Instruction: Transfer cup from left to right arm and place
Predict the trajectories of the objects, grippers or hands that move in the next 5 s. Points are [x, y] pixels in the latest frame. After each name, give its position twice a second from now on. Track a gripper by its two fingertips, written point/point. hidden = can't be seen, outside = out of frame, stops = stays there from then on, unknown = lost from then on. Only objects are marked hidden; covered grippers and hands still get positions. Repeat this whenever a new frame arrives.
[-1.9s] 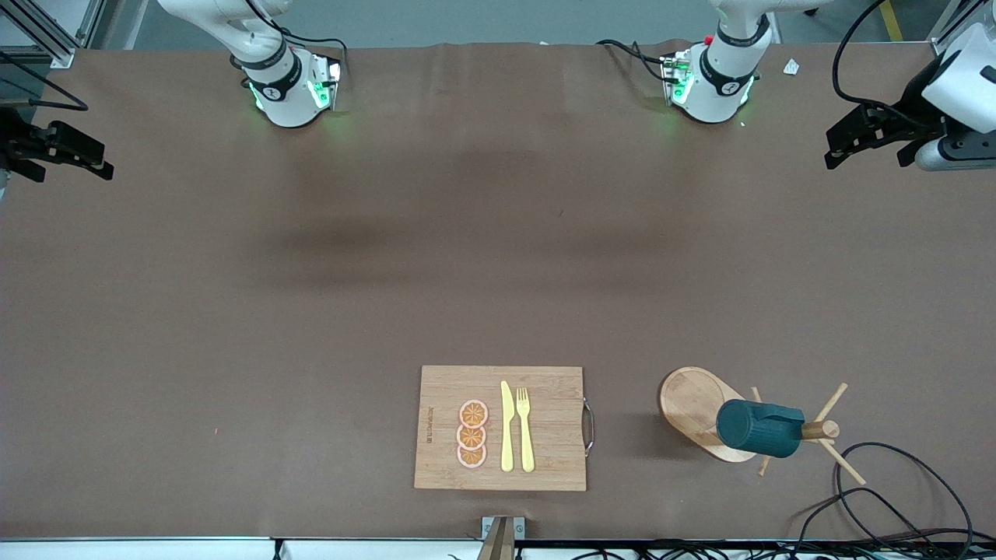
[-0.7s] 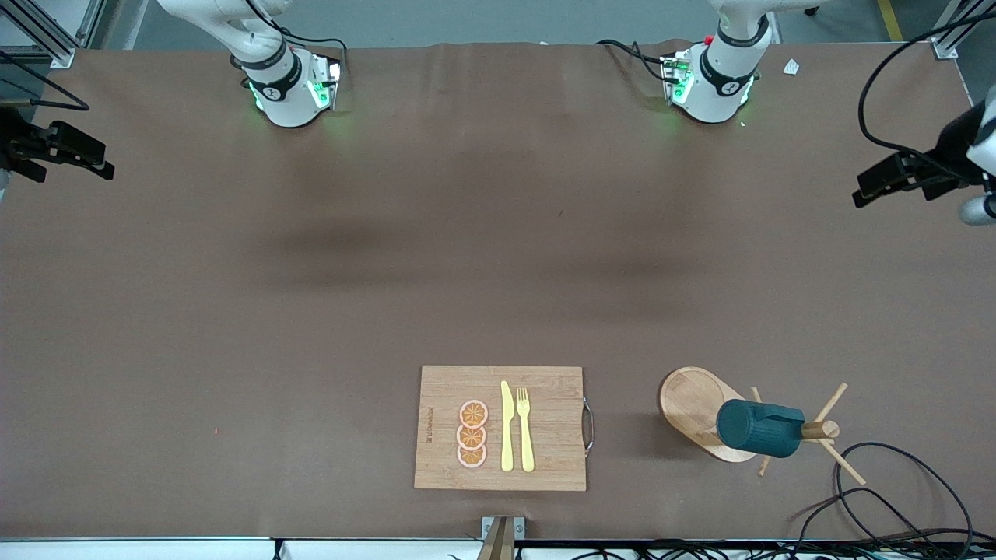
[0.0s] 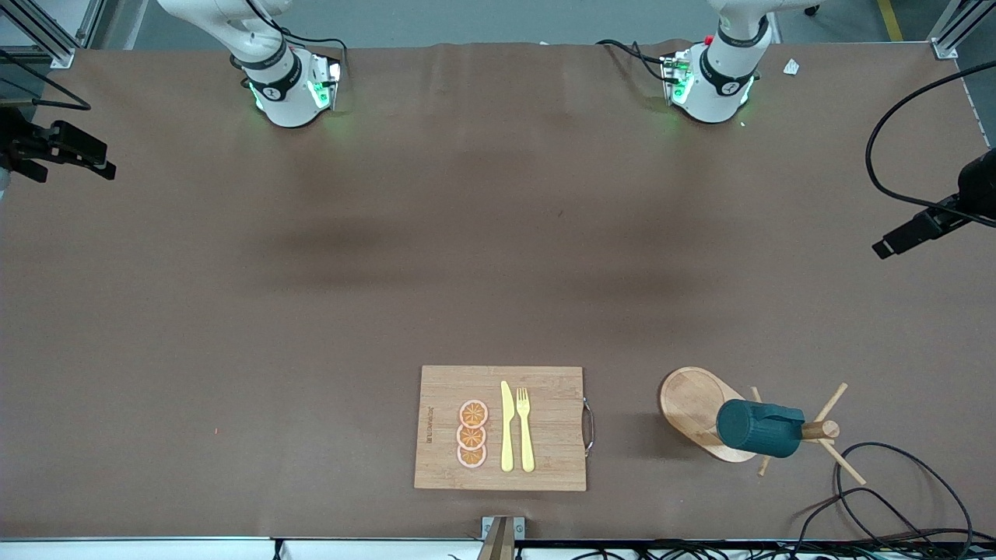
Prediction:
dark teal cup: [759, 428] [759, 428] [759, 428] [759, 428] [759, 428] [759, 428] [759, 428] [759, 428] [759, 429] [757, 430] [736, 423]
robot's left gripper: [879, 253]/[927, 226] [860, 325]/[873, 277] [853, 392]/[837, 336] [827, 428]/[804, 372] [794, 437]/[775, 383] [788, 443]/[769, 390] [788, 450]/[768, 397] [779, 454]/[759, 402] [777, 456]/[758, 405] [771, 454]/[755, 409] [770, 457]/[753, 412]

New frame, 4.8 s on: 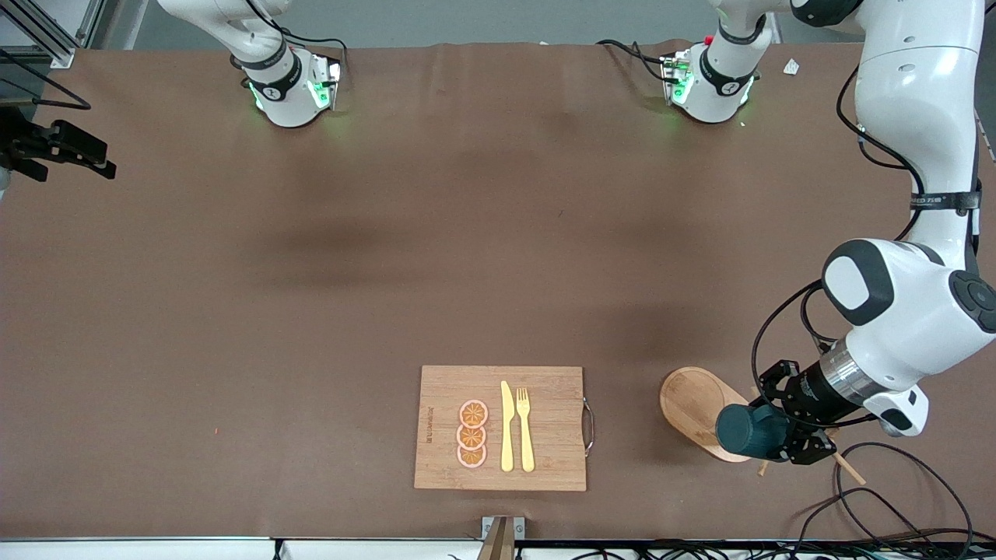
dark teal cup: [756, 431] [695, 405] [634, 380] [573, 352] [511, 319] [464, 299] [444, 296] [437, 290] stops
robot's left gripper: [772, 455]/[755, 411] [758, 452]/[743, 407] [688, 420]/[679, 374] [550, 358]/[563, 322] [477, 309]/[508, 287] [444, 300]/[481, 292] [426, 296]/[462, 297] [423, 285]/[457, 288] [432, 256]/[470, 258] [452, 212]/[489, 203] [481, 173]/[514, 152]
robot's right gripper: [48, 175]/[111, 173] [48, 175]/[111, 173] [48, 175]/[111, 173] [48, 175]/[112, 173] [47, 175]/[110, 172] [38, 173]/[103, 171] [65, 199]/[125, 198] [91, 235]/[147, 233] [141, 241]/[195, 246] [269, 270]/[314, 281] [372, 280]/[414, 288]

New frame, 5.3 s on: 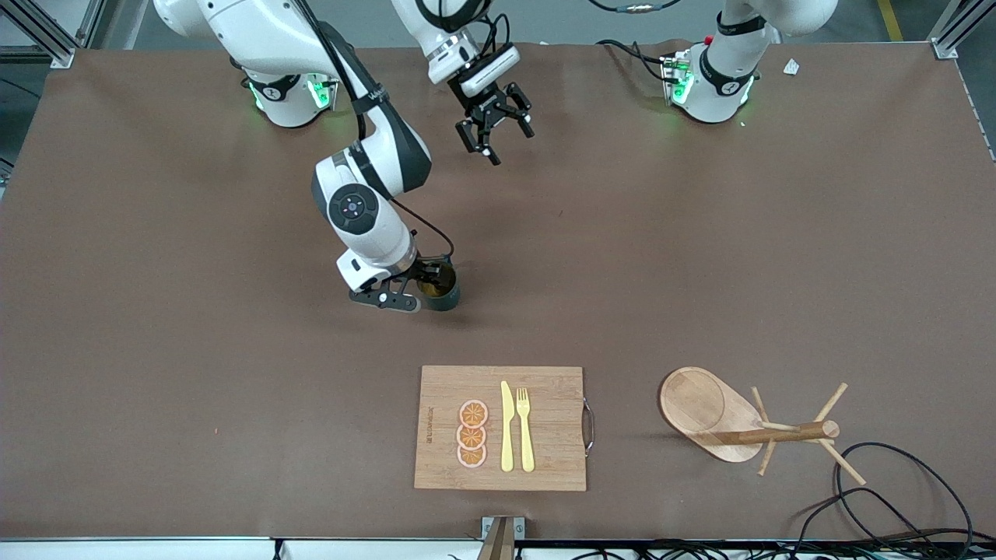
dark teal cup: [439, 286] [439, 284] [435, 282] [371, 282] [304, 282] [240, 283] [220, 284] stops
robot's left gripper: [500, 163]/[531, 137] [531, 146]/[563, 113] [594, 178]/[632, 138] [661, 222]/[707, 182] [730, 259]/[779, 221] [802, 252]/[858, 225] [853, 223]/[917, 209] [858, 204]/[925, 194] [859, 189]/[926, 180] stops
robot's right gripper: [397, 278]/[437, 284] [408, 277]/[435, 281] [418, 280]/[420, 280] [358, 292]/[360, 291] [288, 295]/[289, 293] [218, 301]/[219, 299] [204, 302]/[205, 300] [210, 301]/[212, 298] [202, 311]/[216, 281] [179, 290]/[213, 255] [118, 257]/[170, 234]

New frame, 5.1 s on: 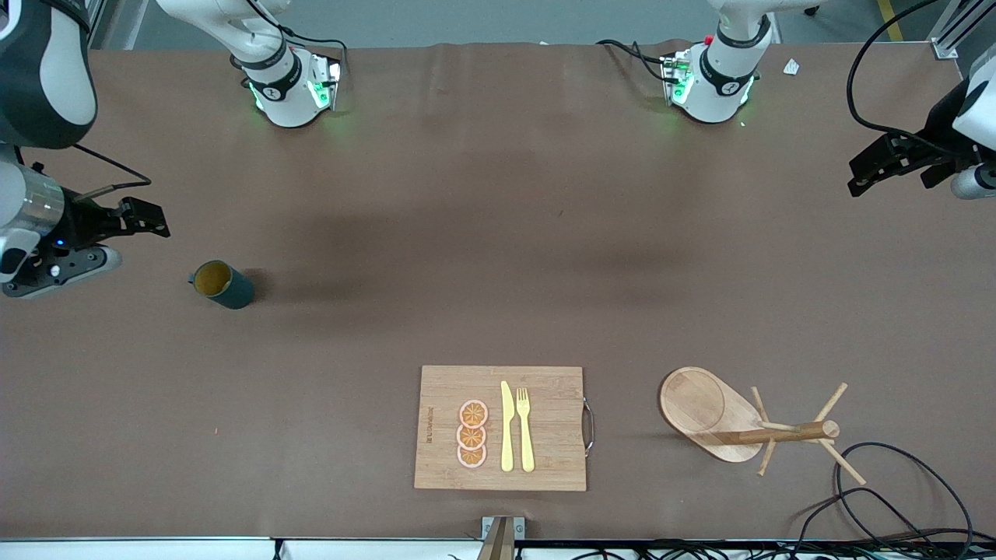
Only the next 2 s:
robot's right gripper: [110, 252]/[164, 231] [82, 238]/[142, 230] [37, 239]/[103, 234] [41, 237]/[105, 233] [26, 220]/[87, 218]

